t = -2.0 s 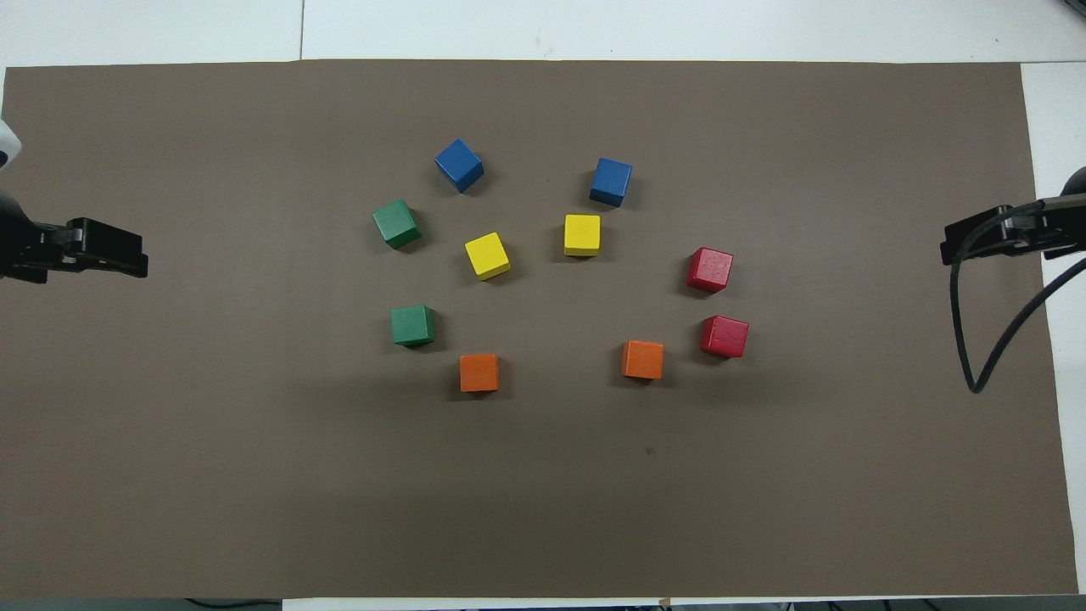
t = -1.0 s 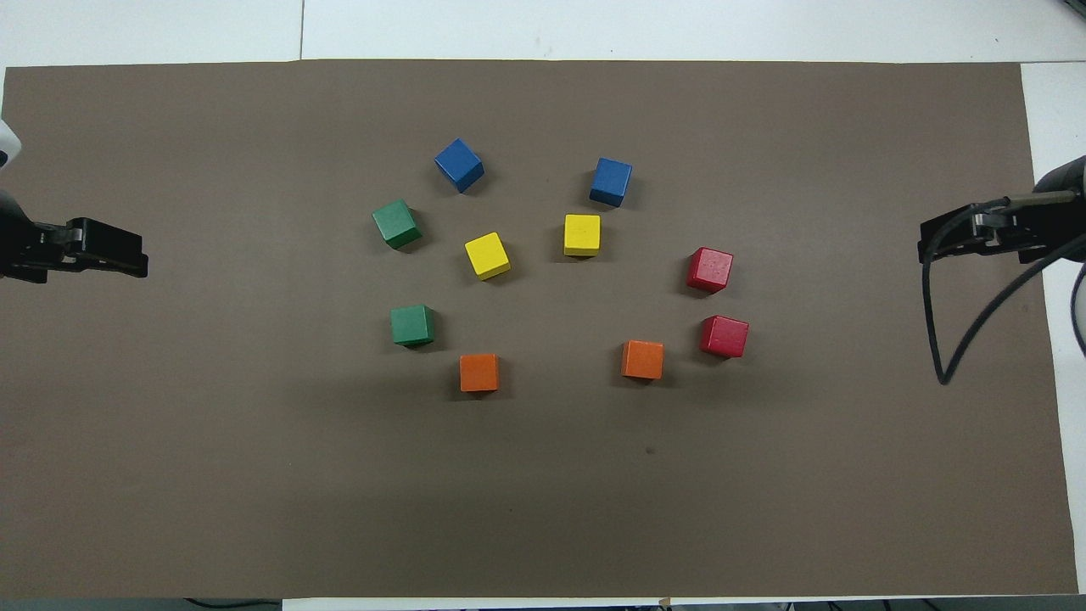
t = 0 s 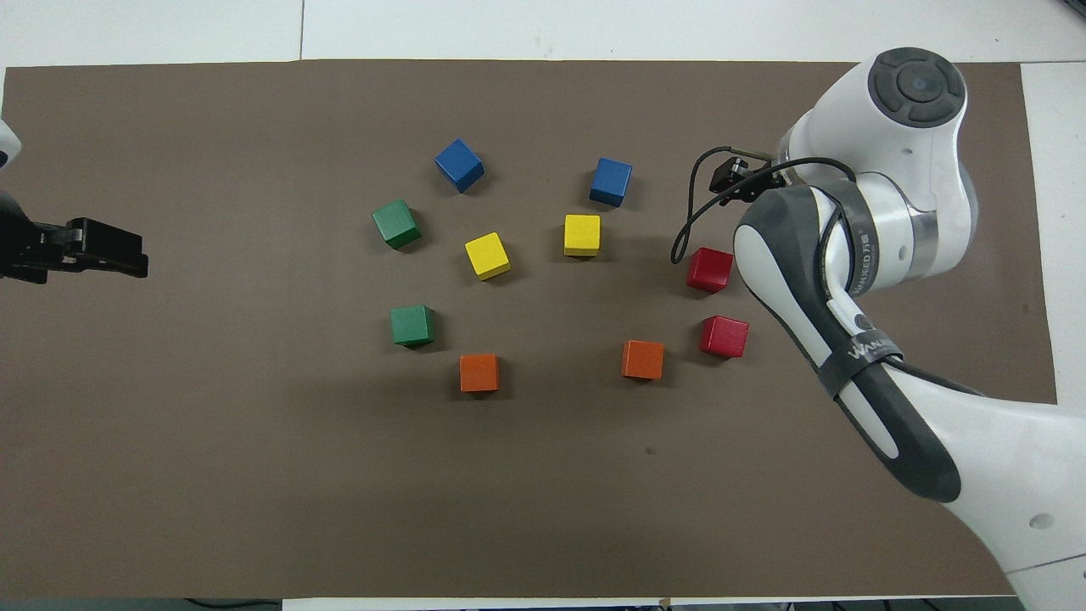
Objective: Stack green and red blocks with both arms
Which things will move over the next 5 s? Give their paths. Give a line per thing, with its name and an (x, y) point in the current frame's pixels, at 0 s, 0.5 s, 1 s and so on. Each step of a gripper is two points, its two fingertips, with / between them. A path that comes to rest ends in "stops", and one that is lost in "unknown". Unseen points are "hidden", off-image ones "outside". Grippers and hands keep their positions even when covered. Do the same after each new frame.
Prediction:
red block: (709, 268) hidden hidden hidden hidden hidden hidden hidden (843, 224) (843, 224) hidden
green block: (411, 326) (411, 326) (411, 326) (411, 326) (411, 326) (411, 326) (411, 326) (411, 326) (411, 326) (368, 308) (256, 267)
robot's left gripper: (136, 265)/(41, 271) (136, 265)/(41, 271) (136, 265)/(41, 271) (136, 265)/(42, 271) (144, 266)/(50, 272) (288, 261)/(208, 271) (410, 286)/(347, 293) (436, 301)/(378, 310) (434, 308)/(376, 318) (423, 312)/(389, 319) (261, 262)/(225, 265)
robot's right gripper: (789, 220)/(726, 199) (742, 230)/(682, 211) (736, 260)/(678, 244) (726, 269)/(677, 258) (717, 270)/(684, 262) (781, 230)/(746, 228) (877, 220)/(842, 221) (862, 224)/(828, 224) (860, 223)/(824, 223) (879, 219)/(819, 220) (814, 256)/(749, 241)

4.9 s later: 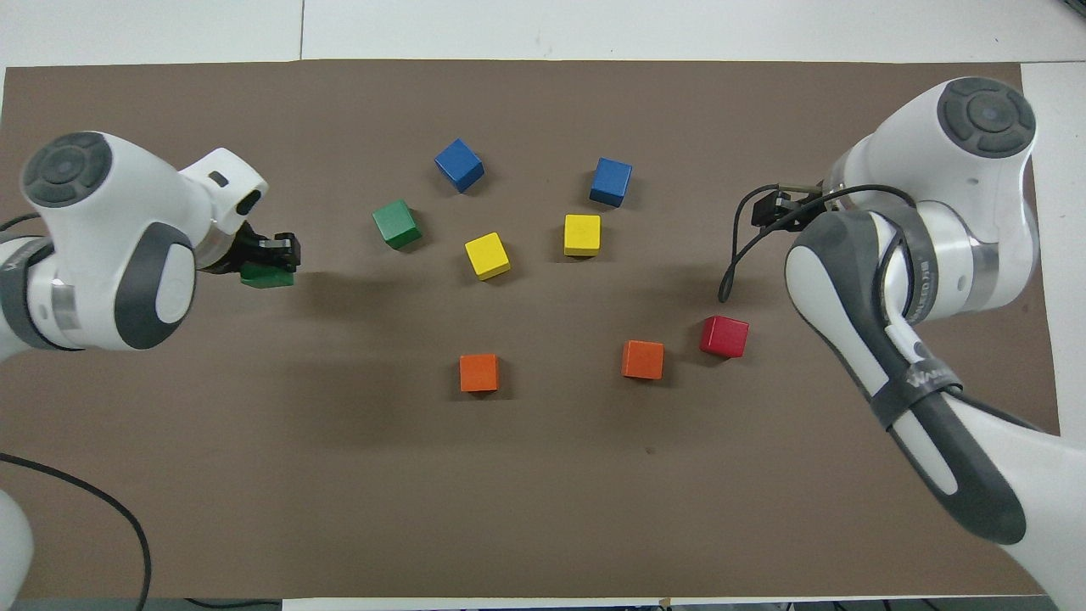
red block: (725, 336) (725, 336) (725, 336) (725, 336) (725, 336) (725, 336) (730, 331) (794, 267) (837, 231) (860, 215) (855, 211)
green block: (266, 266) (221, 269) stops
green block: (395, 224) (395, 224) (395, 224) (395, 224) (395, 224) (395, 224) (395, 224) (393, 224) (373, 226) (195, 243) (193, 252)
robot's left gripper: (291, 262)/(255, 266) (235, 262)/(201, 267) (237, 263)/(204, 269) (239, 239)/(180, 249) (355, 182)/(299, 213) (401, 173)/(351, 208) (411, 191)/(362, 222) (417, 199)/(371, 227) (385, 209)/(354, 226) (216, 234)/(176, 236) (210, 250)/(173, 251)
robot's right gripper: (834, 240)/(768, 228) (794, 290)/(731, 270) (766, 325)/(706, 306) (761, 334)/(701, 320) (758, 340)/(700, 327) (751, 337)/(703, 327) (743, 335)/(709, 328) (828, 254)/(790, 252) (858, 225)/(821, 232) (881, 206)/(844, 213) (876, 195)/(839, 202)

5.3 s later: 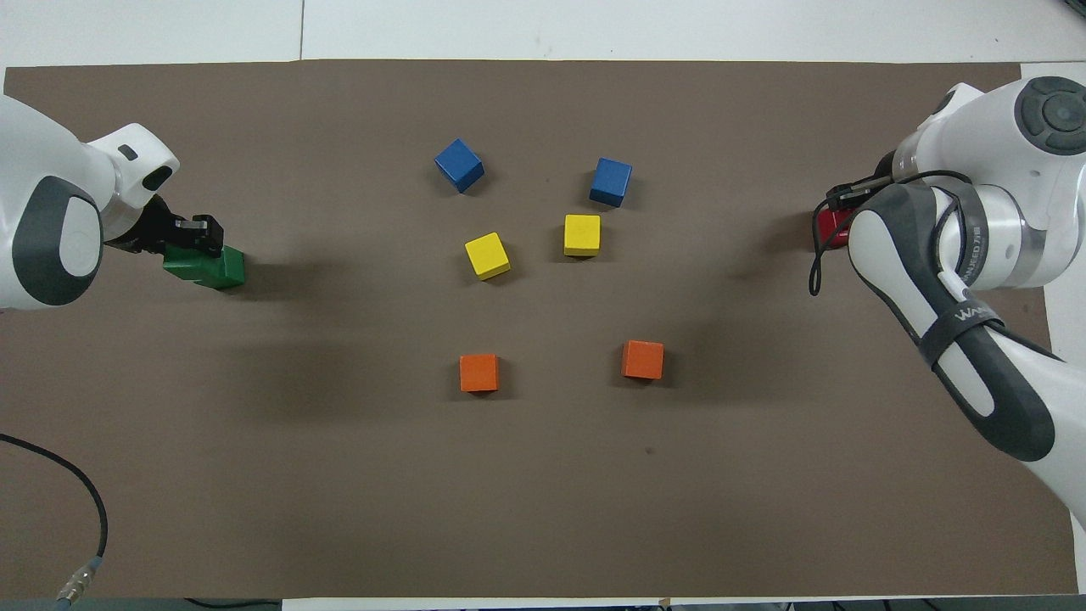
robot's left gripper: (213, 248)/(176, 249) (207, 246)/(171, 249) (209, 246)/(172, 249) (212, 245)/(176, 248) (220, 247)/(158, 253) (167, 260)/(94, 267) (104, 295)/(16, 303) (111, 284)/(21, 290) (123, 278)/(34, 282) (123, 298)/(33, 302) (129, 294)/(40, 297)
robot's right gripper: (875, 196)/(839, 204) (882, 197)/(847, 206) (876, 197)/(841, 206) (873, 198)/(838, 206) (886, 194)/(831, 207) (895, 184)/(834, 199) (956, 212)/(884, 225) (1015, 252)/(932, 261) (1049, 275)/(954, 281) (1062, 280)/(966, 282) (1082, 263)/(982, 266)

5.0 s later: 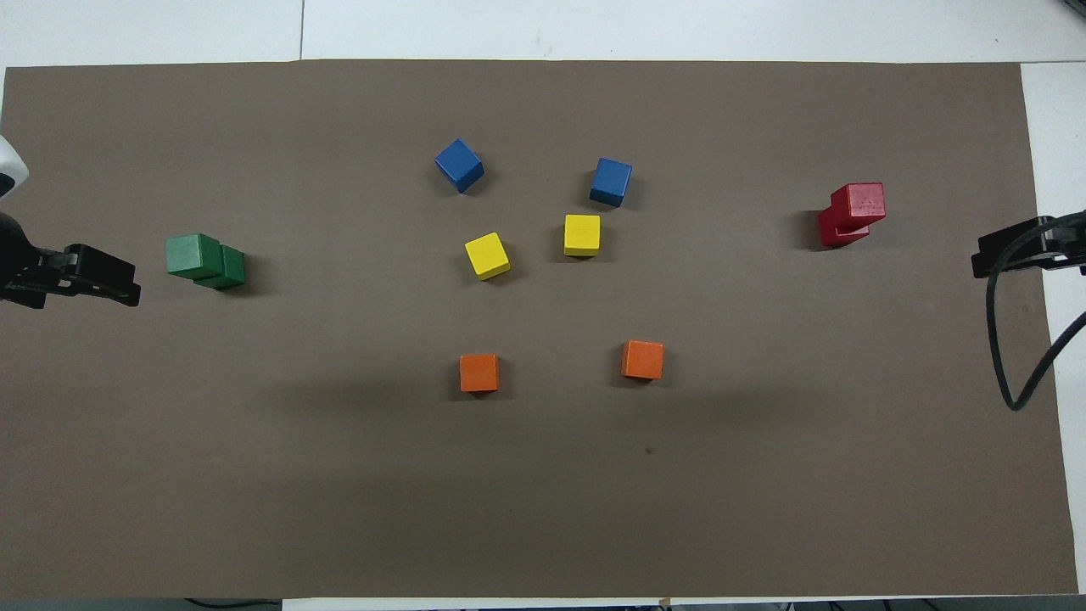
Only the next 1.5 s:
robot's left gripper: (128, 294)/(39, 297) (143, 283)/(52, 282) stops

